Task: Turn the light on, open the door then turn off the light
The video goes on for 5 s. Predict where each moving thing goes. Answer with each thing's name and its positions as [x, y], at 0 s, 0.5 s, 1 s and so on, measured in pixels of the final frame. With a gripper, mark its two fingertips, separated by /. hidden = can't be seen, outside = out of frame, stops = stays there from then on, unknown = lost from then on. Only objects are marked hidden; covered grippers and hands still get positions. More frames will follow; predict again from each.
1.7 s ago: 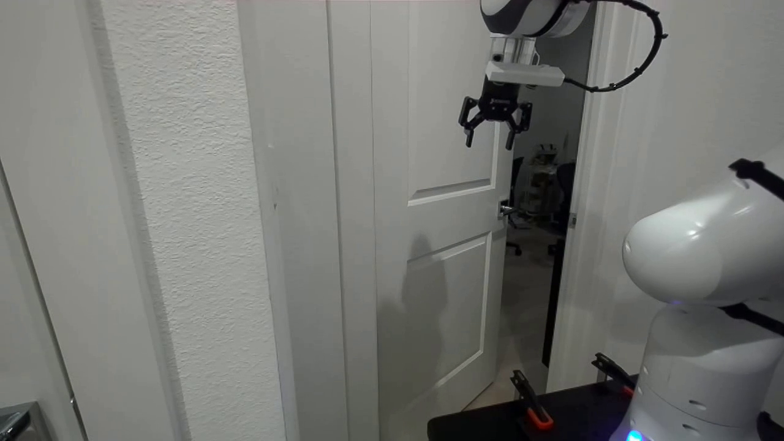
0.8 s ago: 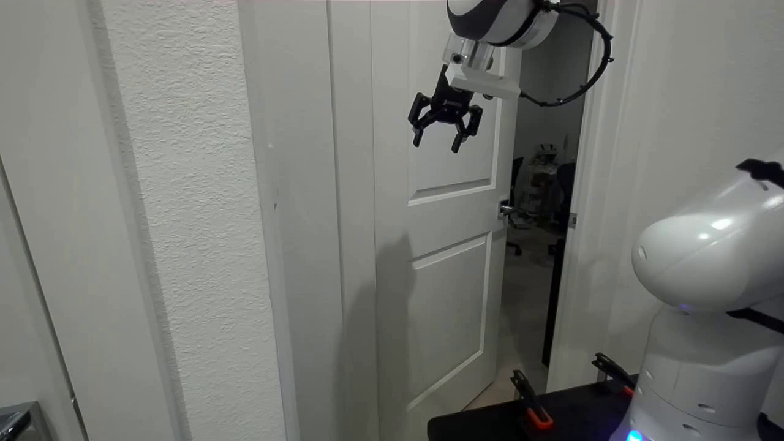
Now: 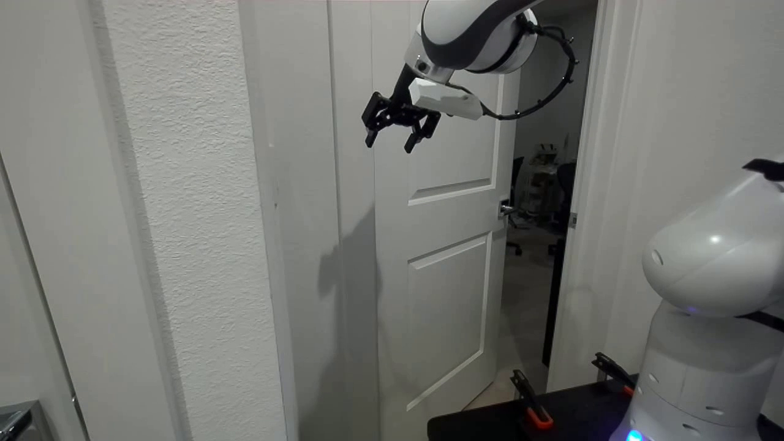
gripper: [405, 150]/[370, 145] [405, 150]/[370, 145] [390, 157]/[356, 153] [364, 161]/[331, 161] [350, 159]/[318, 164] [334, 164]/[311, 170] [313, 170]/[308, 171] [298, 175]/[298, 175] [285, 180]/[285, 180] [283, 182]/[283, 182] [289, 189]/[288, 189]

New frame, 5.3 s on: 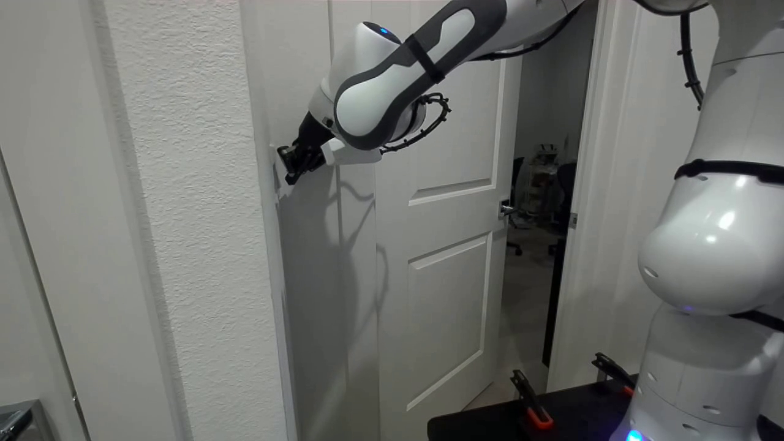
gripper: [289, 181]/[289, 181] [284, 175]/[284, 175] [284, 178]/[284, 178] [283, 180]/[283, 180] [283, 181]/[283, 181] [282, 183]/[282, 183] [282, 185]/[281, 185] [297, 206]/[297, 206] [328, 198]/[317, 196] [385, 179]/[347, 177] [466, 157]/[422, 165]

